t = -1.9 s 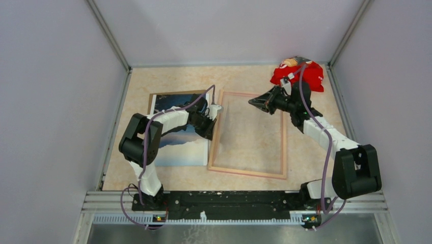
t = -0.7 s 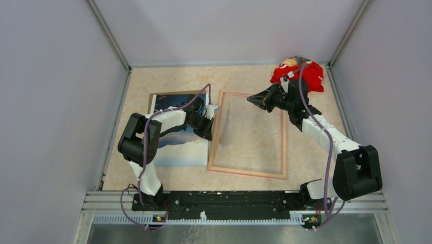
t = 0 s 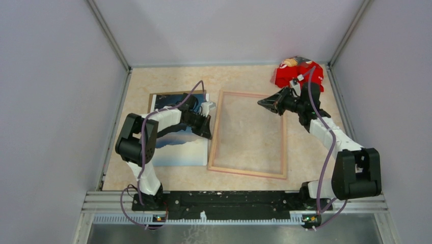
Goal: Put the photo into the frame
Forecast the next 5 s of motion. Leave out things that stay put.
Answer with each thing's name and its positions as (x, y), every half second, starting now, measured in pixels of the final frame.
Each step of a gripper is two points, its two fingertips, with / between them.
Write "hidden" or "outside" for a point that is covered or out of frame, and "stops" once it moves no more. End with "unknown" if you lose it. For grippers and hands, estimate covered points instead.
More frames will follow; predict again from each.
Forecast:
robot's right gripper: (259, 102)/(259, 102) (264, 107)/(264, 107) (266, 104)/(266, 104) (266, 113)/(266, 113) (268, 121)/(268, 121) (267, 121)/(267, 121) (265, 118)/(265, 118) stops

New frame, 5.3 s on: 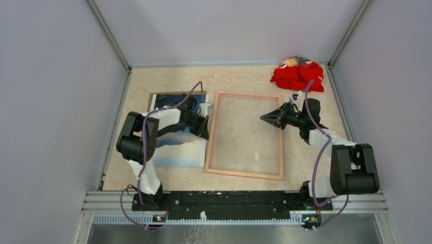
robot's left gripper: (209, 138)/(209, 138) (209, 138)/(209, 138) (209, 138)/(209, 138) (209, 138)/(209, 138) (209, 139)/(209, 139) (210, 139)/(210, 139) (210, 139)/(210, 139) (210, 139)/(210, 139) (212, 139)/(212, 139) (196, 114)/(201, 116) (139, 113)/(146, 113)
robot's right gripper: (260, 117)/(260, 117) (259, 116)/(259, 116) (260, 117)/(260, 117) (264, 124)/(264, 124) (261, 123)/(266, 127) (262, 122)/(276, 130) (264, 124)/(279, 131) (267, 124)/(282, 131) (267, 121)/(283, 128) (242, 121)/(259, 125) (192, 109)/(208, 111)

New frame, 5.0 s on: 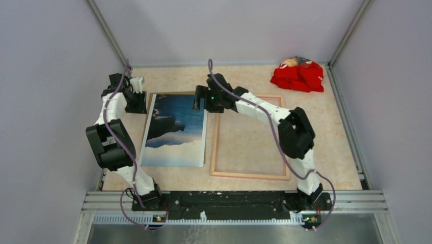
robot's left gripper: (140, 112)/(147, 113) (138, 123)/(142, 123) (141, 125)/(145, 126) (142, 124)/(145, 125) (142, 124)/(145, 125) (142, 124)/(145, 124) (144, 123)/(146, 123) (146, 117)/(148, 117) stops
robot's right gripper: (193, 109)/(209, 111) (195, 117)/(211, 119) (193, 114)/(209, 116) (192, 112)/(206, 115) (191, 116)/(206, 116) (189, 118)/(204, 116) (196, 113)/(212, 113) (194, 104)/(210, 106) (193, 100)/(208, 104) (192, 99)/(206, 103) (190, 101)/(204, 104)

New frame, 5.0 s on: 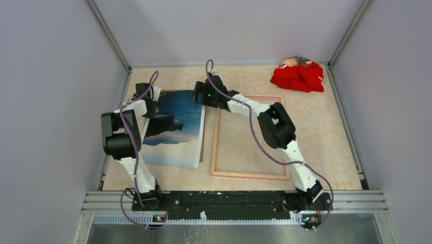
seascape photo: (173, 128) (171, 130) (170, 130) (177, 127) (210, 107) (292, 111) (274, 139) (255, 142) (252, 141) (255, 140) (265, 138)
robot's left gripper: (147, 116)/(149, 117) (147, 116)/(149, 117) (147, 116)/(149, 117) (145, 115)/(152, 117) (139, 114)/(152, 117) (141, 117)/(155, 120) (142, 121)/(155, 124) stops
robot's right gripper: (190, 101)/(204, 104) (188, 102)/(200, 107) (188, 98)/(193, 107) (193, 105)/(193, 105) (221, 80)/(221, 80) (304, 84)/(304, 84) (242, 118)/(242, 118) (221, 116)/(221, 116) (231, 109)/(231, 109) (239, 107)/(239, 107) (279, 94)/(279, 94)

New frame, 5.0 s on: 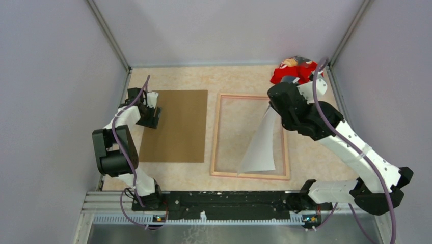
seascape photo: (265, 138) (260, 137) (257, 137) (258, 136) (256, 137) (254, 136) stops
robot's left gripper: (143, 124)/(156, 127) (143, 124)/(156, 127) (143, 124)/(156, 127) (143, 124)/(156, 127) (142, 124)/(156, 127) (142, 123)/(156, 127) (142, 123)/(156, 127) (141, 123)/(156, 127) (141, 123)/(156, 127) (137, 123)/(153, 127) (123, 120)/(137, 122)
robot's right gripper: (277, 95)/(277, 95) (263, 98)/(263, 98) (255, 103)/(255, 103) (260, 101)/(260, 101) (258, 104)/(258, 104) (246, 101)/(262, 107) (240, 102)/(259, 109) (235, 102)/(253, 108) (233, 106)/(251, 111) (229, 108)/(247, 112) (194, 114)/(211, 116)

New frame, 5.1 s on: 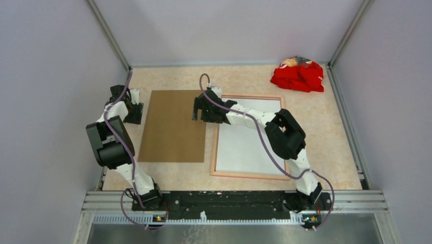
brown backing board: (175, 126) (175, 126) (174, 125) (172, 124) (169, 118) (172, 117) (187, 109) (211, 78) (204, 84) stops
robot's left gripper: (126, 122)/(138, 123) (135, 124)/(143, 125) (139, 122)/(146, 123) (137, 120)/(143, 121) (146, 119)/(151, 121) (148, 120)/(157, 122) (158, 93)/(171, 101) (178, 99)/(184, 122) (176, 103)/(181, 123) (176, 101)/(178, 105) (174, 98)/(174, 98)
robot's right gripper: (194, 118)/(211, 119) (190, 119)/(206, 122) (189, 116)/(205, 122) (181, 107)/(194, 113) (166, 101)/(171, 107) (180, 115)/(182, 117) (196, 104)/(196, 104) (220, 78)/(220, 78) (218, 81)/(218, 81) (219, 83)/(220, 83) (226, 71)/(235, 77)

